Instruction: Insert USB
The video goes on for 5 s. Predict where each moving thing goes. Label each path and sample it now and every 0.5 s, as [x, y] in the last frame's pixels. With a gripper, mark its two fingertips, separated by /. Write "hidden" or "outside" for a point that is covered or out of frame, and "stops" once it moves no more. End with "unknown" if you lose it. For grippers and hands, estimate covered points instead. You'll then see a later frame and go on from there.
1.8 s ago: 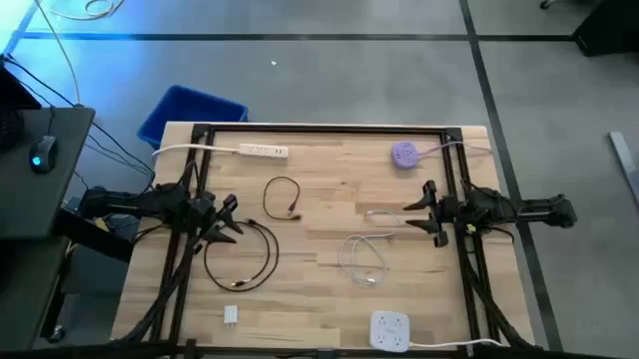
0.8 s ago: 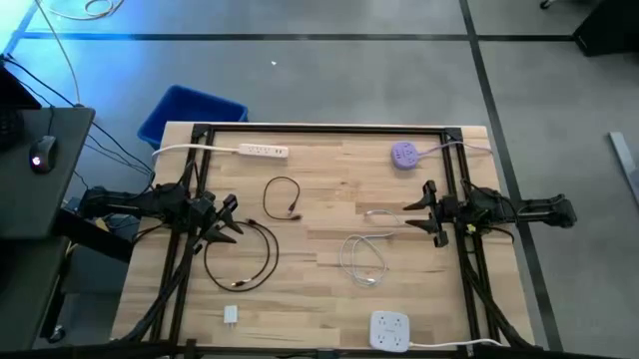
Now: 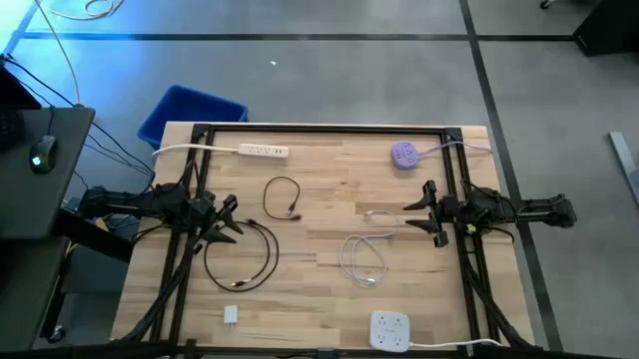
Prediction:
short black USB cable: [283, 198] [283, 198] [283, 198] [283, 198] [283, 198] [283, 198] [290, 199] [301, 201] [313, 202] stops
robot's left gripper: [243, 236]/[237, 242] [251, 217]/[249, 218] [253, 189]/[254, 191] [289, 194]/[293, 198] [293, 207]/[299, 211] [290, 202]/[297, 205] [294, 197]/[294, 197] [302, 176]/[303, 176] [296, 166]/[296, 166] [309, 197]/[310, 198] [310, 214]/[311, 222]
robot's right gripper: [404, 222]/[402, 211] [404, 222]/[402, 211] [404, 222]/[402, 211] [404, 222]/[402, 211] [404, 222]/[402, 211] [404, 222]/[402, 211] [404, 222]/[402, 211] [404, 222]/[402, 211] [423, 196]/[419, 187] [410, 188]/[407, 181] [394, 198]/[395, 190]

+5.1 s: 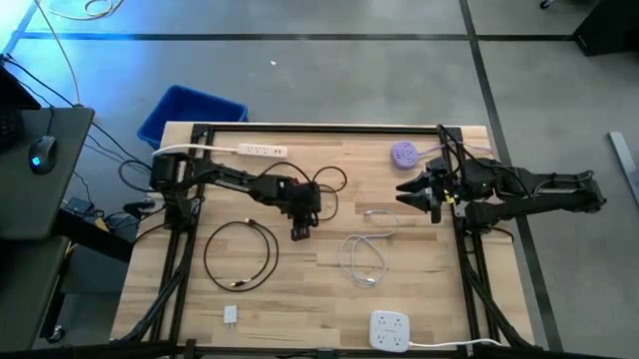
short black USB cable: [316, 202] [314, 200] [311, 188] [306, 161] [315, 151] [312, 158] [317, 168] [323, 172] [328, 174] [333, 180] [335, 181]
robot's left gripper: [309, 215]/[310, 223] [308, 216]/[308, 216] [313, 180]/[313, 180] [304, 150]/[304, 150] [303, 157]/[303, 157] [303, 160]/[303, 161] [304, 161]/[310, 169] [318, 174]/[322, 181] [322, 178]/[327, 185] [327, 182]/[332, 188] [330, 187]/[331, 189]
robot's right gripper: [395, 198]/[395, 190] [394, 196]/[394, 189] [380, 190]/[379, 184] [334, 163]/[335, 156] [298, 152]/[297, 143] [300, 151]/[299, 151] [305, 162]/[305, 162] [314, 172]/[314, 172] [321, 179]/[321, 179] [321, 185]/[321, 185] [321, 187]/[321, 187]

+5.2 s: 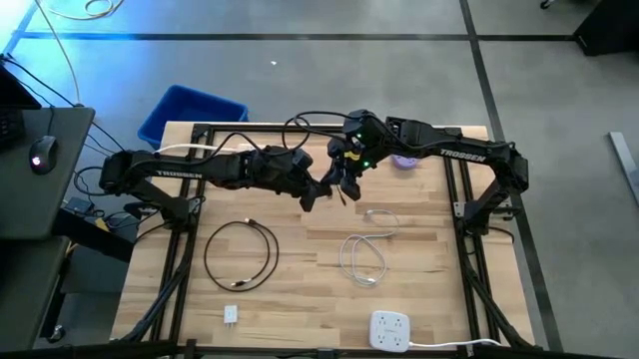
short black USB cable: [335, 181] [328, 168] [321, 157] [313, 146] [306, 135] [307, 139] [310, 148] [312, 165] [309, 178] [304, 171] [303, 173]
robot's left gripper: [330, 188]/[330, 188] [327, 179]/[327, 179] [305, 143]/[305, 143] [302, 129]/[302, 129] [312, 134]/[312, 134] [315, 136]/[315, 136] [308, 148]/[310, 154] [310, 136]/[314, 142] [318, 152]/[322, 160] [318, 158]/[321, 163] [321, 162]/[322, 162]
robot's right gripper: [321, 187]/[321, 187] [320, 174]/[321, 168] [325, 171]/[323, 160] [320, 144]/[315, 137] [321, 144]/[315, 138] [318, 144]/[317, 143] [324, 143]/[324, 143] [329, 161]/[329, 161] stops

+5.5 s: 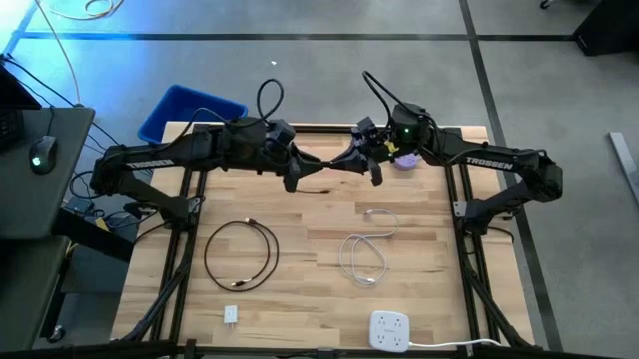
short black USB cable: [302, 176] [300, 175] [299, 174] [299, 174] [298, 175] [298, 176] [286, 162] [274, 149] [263, 136] [260, 140] [258, 145]
robot's left gripper: [321, 161]/[323, 165] [321, 162]/[322, 164] [322, 162]/[323, 164] [328, 167]/[329, 169] [324, 163]/[325, 165] [325, 165]/[326, 167] [325, 163]/[325, 163] [311, 130]/[311, 130] [291, 126]/[291, 126] [284, 157]/[284, 157] [280, 151]/[280, 151]
robot's right gripper: [329, 165]/[329, 165] [329, 165]/[329, 165] [329, 165]/[329, 165] [330, 167]/[330, 167] [330, 166]/[330, 166] [330, 166]/[330, 166] [329, 165]/[329, 165] [344, 149]/[345, 141] [370, 158]/[374, 150] [375, 163]/[379, 153] [365, 158]/[369, 148]

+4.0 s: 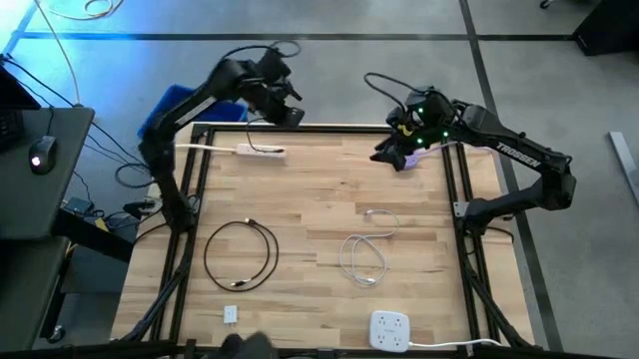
short black USB cable: [263, 136] [260, 140] [258, 145] [257, 148] [257, 150] [257, 152] [256, 152] [256, 152] [254, 140] hidden hidden
robot's left gripper: [291, 126]/[291, 126] [284, 157]/[284, 157] [280, 151]/[280, 151] [277, 145]/[277, 145] [277, 147]/[277, 147] [278, 151]/[278, 151] [279, 149]/[279, 149] [276, 152]/[279, 152] [262, 138]/[273, 141] [250, 118]/[263, 119] [263, 135]/[276, 137]
robot's right gripper: [370, 158]/[374, 150] [375, 163]/[379, 153] [365, 158]/[369, 148] [362, 155]/[368, 148] [363, 157]/[369, 149] [365, 160]/[370, 151] [365, 160]/[369, 152] [365, 161]/[369, 152] [365, 160]/[370, 152] [379, 168]/[382, 158] [393, 182]/[393, 171]

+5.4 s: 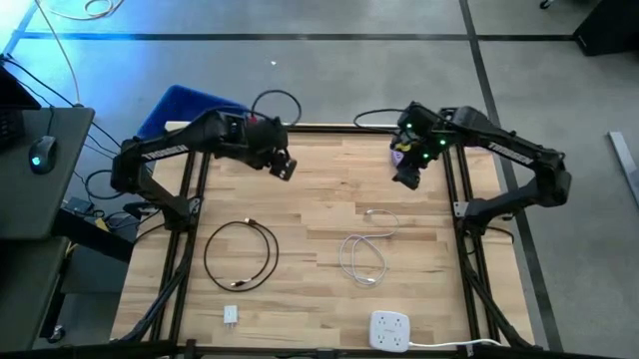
white USB cable: [368, 249] [368, 249] [368, 249] [368, 249] [368, 249] [368, 249] [368, 249] [366, 248] [364, 246] [362, 239] [364, 210]
robot's left gripper: [271, 158]/[283, 164] [252, 160]/[262, 169] [267, 161]/[275, 171] [291, 183]/[297, 194] [289, 194]/[297, 204] [301, 170]/[309, 178] [310, 160]/[317, 168] [310, 162]/[316, 171] [306, 161]/[313, 171] [328, 167]/[333, 177] [344, 123]/[349, 128]
robot's right gripper: [393, 180]/[396, 171] [365, 202]/[369, 193] [356, 219]/[364, 211] [373, 213]/[380, 205] [379, 209]/[384, 200] [374, 210]/[378, 202] [371, 215]/[373, 206] [368, 213]/[369, 208] [365, 205]/[365, 204] [368, 175]/[368, 175] [373, 160]/[373, 160]

